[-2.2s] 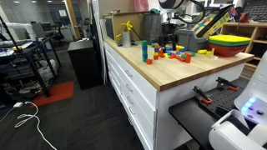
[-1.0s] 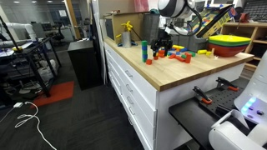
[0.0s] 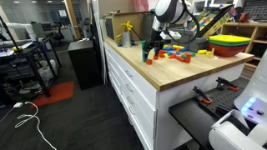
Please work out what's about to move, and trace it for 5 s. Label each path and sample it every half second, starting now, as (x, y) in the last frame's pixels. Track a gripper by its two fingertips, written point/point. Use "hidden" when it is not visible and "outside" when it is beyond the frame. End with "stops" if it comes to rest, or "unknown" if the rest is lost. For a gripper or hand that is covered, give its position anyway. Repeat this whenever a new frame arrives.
red-orange wooden block: (149, 62) (149, 62) (149, 62) (149, 62) (149, 62) (150, 59) (153, 53) (155, 48) (156, 47) (155, 45) (155, 43)
gripper: (156, 55)/(147, 57) (155, 55)/(147, 57) (154, 57)/(146, 60) (153, 60)/(146, 62) (150, 62)/(147, 63) (151, 61)/(148, 62) (154, 54)/(150, 54) (156, 49)/(153, 49) (157, 48)/(153, 48) (156, 47)/(152, 46) (156, 46)/(152, 45)

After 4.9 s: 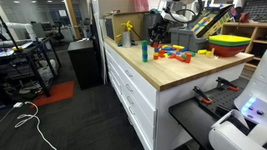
red-orange wooden block: (155, 45) (155, 39) (155, 33) (156, 32) (156, 34) (157, 37) (157, 38) (157, 38) (157, 38) (157, 39) (157, 40)
gripper: (156, 46)/(152, 46) (156, 40)/(152, 40) (157, 32)/(153, 32) (156, 31)/(152, 32) (157, 35)/(153, 35) (158, 38)/(155, 39) (159, 40)/(155, 40) (158, 39)/(154, 39) (158, 39)/(154, 39) (158, 41)/(154, 41) (158, 41)/(154, 42)

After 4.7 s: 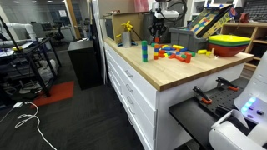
gripper: (158, 41)/(154, 41) (158, 41)/(154, 42) (158, 42)/(154, 42) (158, 43)/(154, 43) (158, 43)/(154, 43) (159, 43)/(153, 43) (161, 41)/(150, 42) (161, 41)/(150, 41) (159, 41)/(148, 40) (159, 41)/(148, 40) (159, 38)/(147, 38)

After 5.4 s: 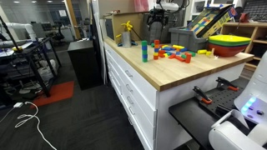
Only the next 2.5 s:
gripper: (161, 31)/(150, 31) (164, 28)/(154, 28) (174, 29)/(164, 29) (182, 31)/(172, 32) stops

